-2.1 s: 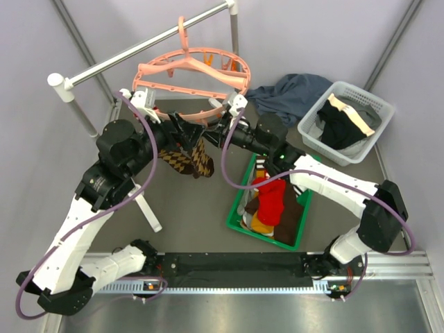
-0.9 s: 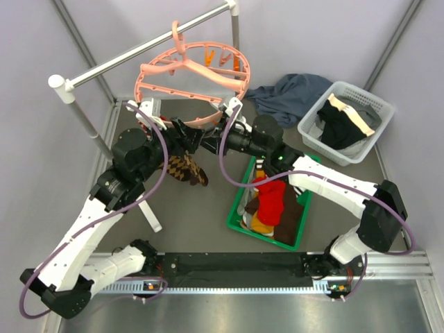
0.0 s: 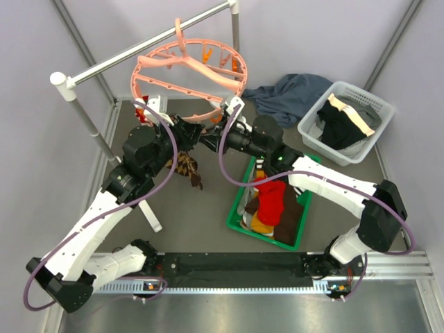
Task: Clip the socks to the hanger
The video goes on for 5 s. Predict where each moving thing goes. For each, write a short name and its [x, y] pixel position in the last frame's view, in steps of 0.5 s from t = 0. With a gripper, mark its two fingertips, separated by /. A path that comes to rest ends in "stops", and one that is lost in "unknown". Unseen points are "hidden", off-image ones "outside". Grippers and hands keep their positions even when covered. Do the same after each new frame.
pink round clip hanger: [189, 78] [185, 76] [183, 73] stops
red sock with white pompom: [270, 194] [270, 194] [270, 194] [270, 194] [270, 194] [270, 194] [264, 187] [243, 166] [221, 149] [213, 147] [213, 149]
robot's right gripper: [195, 137]/[197, 134] [218, 153]/[231, 143] [262, 167]/[274, 165] [266, 183]/[273, 176] [263, 190]/[268, 181] [265, 187]/[266, 186] [261, 179]/[261, 179] [242, 157]/[242, 157] [219, 144]/[219, 144] [213, 137]/[213, 137] [212, 142]/[212, 142]

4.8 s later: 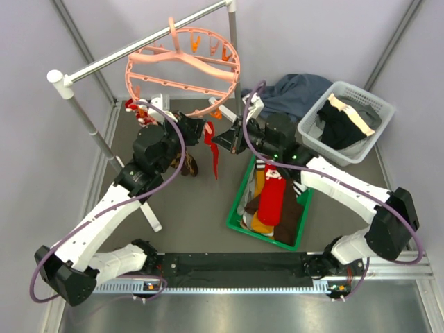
red sock with white pompom: [212, 148] [214, 151] [216, 150] [214, 149] [212, 149] [212, 148] [212, 149] [208, 155] [197, 157] [196, 156] [194, 152]
robot's left gripper: [201, 119]/[203, 118] [199, 119]/[201, 118] [197, 119]/[200, 118] [199, 118]/[201, 118] [201, 118]/[203, 117] [203, 118]/[205, 117] [203, 119]/[207, 117] [192, 120]/[210, 114] [185, 120]/[204, 113] [182, 120]/[202, 114] [181, 120]/[200, 114]
robot's right gripper: [211, 139]/[212, 139] [212, 142]/[212, 142] [214, 139]/[214, 139] [213, 139]/[213, 139] [211, 141]/[211, 140] [211, 139]/[211, 139] [211, 135]/[211, 135] [210, 135]/[214, 132] [217, 138]/[226, 127] [204, 132]/[210, 117] [203, 129]/[203, 126]

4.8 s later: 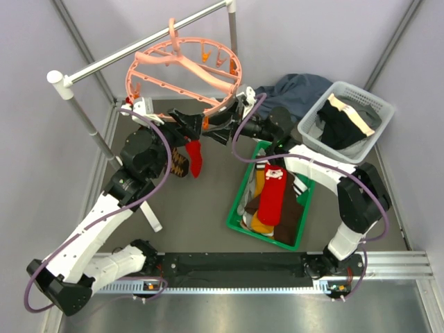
red sock with white pompom: [194, 154] [194, 149] [180, 160] [174, 165] [175, 164] [180, 160] [182, 156] stops
red sock with white face motif: [271, 195] [271, 195] [271, 195] [271, 195] [271, 195] [271, 195] [271, 195] [271, 195] [271, 195] [271, 195] [263, 181]
brown and yellow argyle socks: [176, 158] [177, 159] [165, 162] [163, 162] [168, 160] [172, 159] [170, 155] stops
red and white striped sock: [136, 112] [136, 112] [142, 111] [144, 110] [142, 109] [143, 105] [143, 103] stops
robot's left gripper: [181, 119]/[201, 113] [178, 121]/[198, 115] [154, 123]/[179, 120] [166, 128]/[187, 128] [176, 130]/[195, 128] [183, 128]/[194, 126] [186, 126]/[191, 125] [187, 125]/[192, 125] stops
robot's right gripper: [202, 131]/[205, 121] [202, 130]/[202, 128] [192, 136]/[193, 133] [190, 139]/[192, 136] [190, 140]/[191, 137] [190, 138]/[192, 135] [199, 150]/[206, 142] [255, 161]/[267, 160] [268, 174]/[277, 174] [272, 173]/[274, 173] [272, 162]/[272, 162]

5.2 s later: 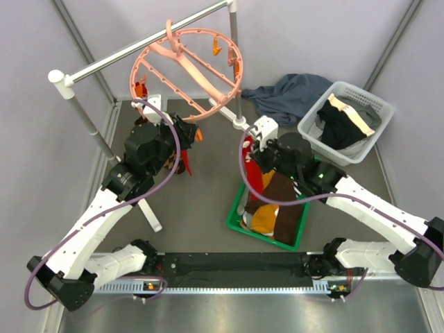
red sock with white face motif: [254, 167] [219, 167] [212, 158] [212, 155] [212, 154] [213, 155] [213, 156] [213, 156] [210, 152] [201, 145] [207, 158]
brown and yellow argyle socks: [171, 155] [173, 156] [171, 155] [169, 154] [170, 155] [170, 154] [169, 154] [171, 153] [171, 155] [165, 153] [162, 150]
robot's left gripper: [192, 125]/[196, 124] [197, 123]/[201, 123] [195, 123]/[199, 123] [195, 123]/[199, 122] [194, 121]/[198, 121] [193, 121]/[197, 121] [193, 121]/[197, 121] [194, 121]/[198, 121] [183, 122]/[202, 120] [152, 131]/[177, 128] [117, 159]/[144, 152]
robot's right gripper: [250, 153]/[250, 153] [215, 158]/[215, 157] [212, 150]/[212, 149] [213, 147]/[213, 147] [214, 146]/[214, 146] [214, 146]/[214, 146] [214, 146]/[215, 146] [213, 144]/[213, 144] [209, 139]/[210, 137] [218, 136]/[237, 119] [305, 135]/[334, 137]

